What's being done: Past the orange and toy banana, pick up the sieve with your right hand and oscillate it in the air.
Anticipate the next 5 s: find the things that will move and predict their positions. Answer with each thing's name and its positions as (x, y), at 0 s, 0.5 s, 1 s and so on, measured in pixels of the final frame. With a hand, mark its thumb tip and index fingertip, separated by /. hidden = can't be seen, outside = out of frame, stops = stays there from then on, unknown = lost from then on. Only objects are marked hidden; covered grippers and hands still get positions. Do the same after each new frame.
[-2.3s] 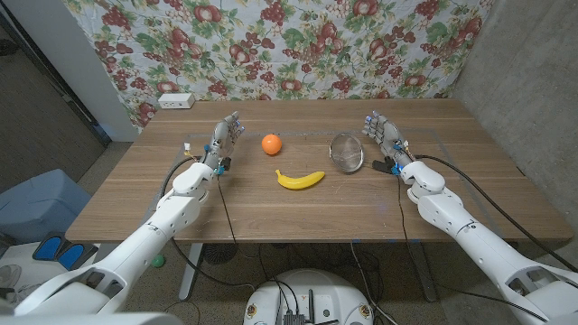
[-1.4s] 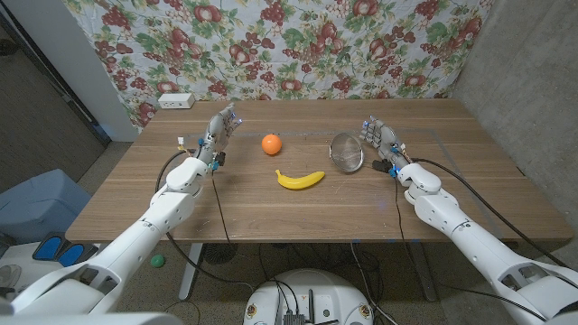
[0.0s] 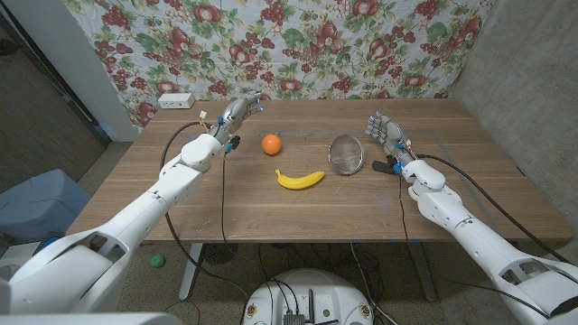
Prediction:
left robot hand: (259, 93)/(262, 101) (270, 93)/(270, 100) (279, 96)/(276, 102) (288, 100)/(284, 102) (298, 105)/(294, 101) (305, 110)/(301, 104) (312, 115)/(308, 108) (317, 122)/(312, 113) (321, 128)/(315, 120) (325, 135)/(320, 125) (328, 142)/(322, 132)
right robot hand: (377, 112)/(370, 119) (380, 111)/(373, 118) (383, 110)/(376, 117) (386, 110)/(378, 116) (388, 110)/(381, 116) (391, 111)/(383, 118) (393, 113)/(385, 119) (395, 113)/(386, 120) (396, 114)/(388, 120) stops

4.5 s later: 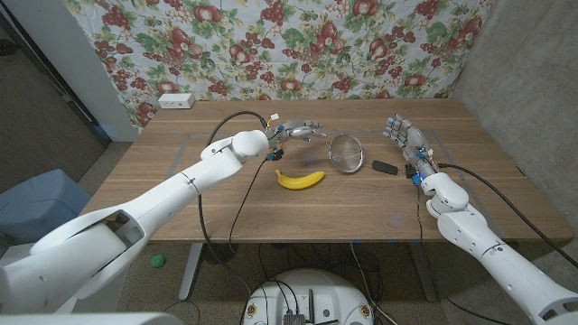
metal sieve with black handle: (357, 157) (357, 157) (357, 157) (357, 157) (357, 157) (357, 157) (354, 160) (352, 160) (353, 155) (353, 149) (354, 143)
left robot hand: (325, 135)/(320, 125) (328, 142)/(322, 132) (329, 146)/(325, 138) (330, 149)/(327, 142) (332, 149)/(327, 145) (331, 146)/(326, 150) (328, 143)/(324, 152) (326, 142)/(322, 150) (325, 139)/(320, 147) (324, 135)/(320, 144) (325, 129)/(320, 139)
right robot hand: (397, 115)/(389, 121) (399, 116)/(390, 123) (401, 118)/(391, 124) (403, 119)/(393, 125) (405, 120)/(394, 126) (407, 120)/(396, 126) (408, 120)/(398, 126) (409, 120)/(398, 125) (408, 121)/(398, 127) (406, 123)/(398, 130) (403, 127)/(398, 135)

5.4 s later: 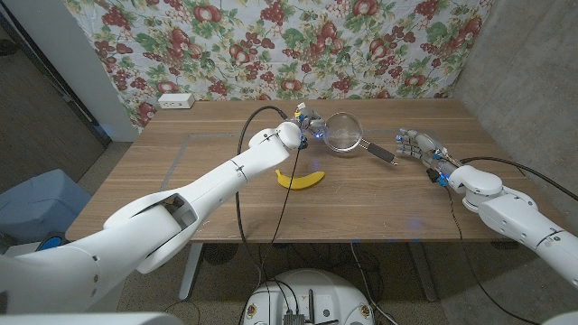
left robot hand: (325, 125)/(320, 135) (326, 121)/(320, 131) (327, 118)/(322, 128) (326, 116)/(322, 126) (328, 116)/(323, 128) (329, 116)/(324, 129) (330, 116)/(325, 129) (331, 116)/(325, 129) (332, 114)/(325, 128) (335, 115)/(325, 126) (339, 117)/(323, 125)
right robot hand: (401, 130)/(397, 138) (396, 128)/(394, 138) (390, 131)/(388, 141) (384, 135)/(387, 144) (380, 139)/(382, 149) (375, 144)/(378, 153) (374, 144)/(376, 154) stops

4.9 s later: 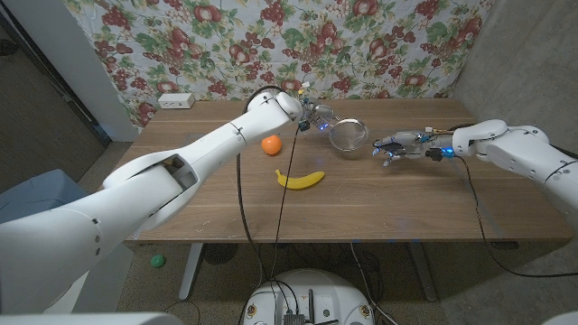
metal sieve with black handle: (360, 138) (359, 139) (360, 138) (361, 136) (361, 135) (360, 133) (361, 131) (362, 124) (368, 108) (374, 100) (374, 102)
left robot hand: (339, 118)/(324, 125) (340, 114)/(319, 122) (332, 102)/(316, 114) (328, 92)/(316, 101) (319, 87)/(308, 85) (307, 84)/(299, 82) (297, 83)/(295, 94) (292, 82)/(291, 99) (288, 83)/(287, 99) (282, 83)/(282, 99) (281, 82)/(282, 98)
right robot hand: (375, 144)/(373, 153) (374, 144)/(373, 153) (375, 142)/(374, 152) (376, 141)/(375, 150) (376, 139)/(375, 149) (376, 138)/(374, 147) (376, 137)/(374, 146) (378, 132)/(375, 141) (382, 119)/(380, 128) (388, 113)/(385, 122) (389, 114)/(385, 123)

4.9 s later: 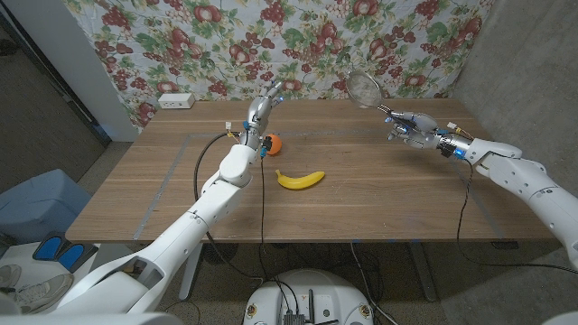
metal sieve with black handle: (375, 99) (373, 113) (371, 119) (370, 124) (369, 129) (371, 118) (373, 107) (373, 107) (371, 116) (371, 127) (371, 131)
right robot hand: (389, 112)/(386, 121) (386, 122)/(383, 130) (385, 128)/(381, 135) (384, 132)/(381, 139) (383, 135)/(380, 143) (385, 127)/(382, 134) (387, 118)/(383, 125) (386, 117)/(382, 125) (384, 124)/(381, 131) (384, 133)/(380, 139) (384, 136)/(381, 143)

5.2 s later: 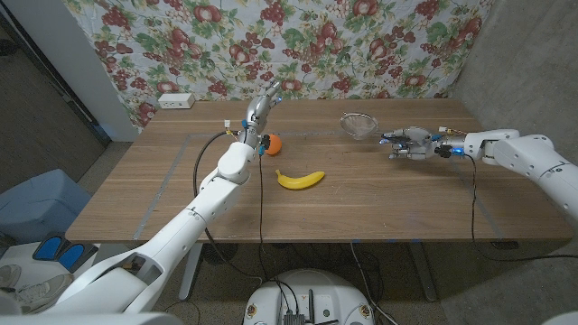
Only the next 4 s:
metal sieve with black handle: (371, 130) (373, 118) (375, 105) (375, 107) (373, 111) (369, 124) (367, 129) (365, 121) (370, 109)
right robot hand: (384, 135)/(381, 143) (387, 126)/(384, 133) (390, 117)/(386, 124) (388, 117)/(385, 124) (386, 120)/(382, 127) (381, 129)/(378, 137) (379, 134)/(376, 141) (379, 127)/(376, 134) (382, 117)/(379, 124)

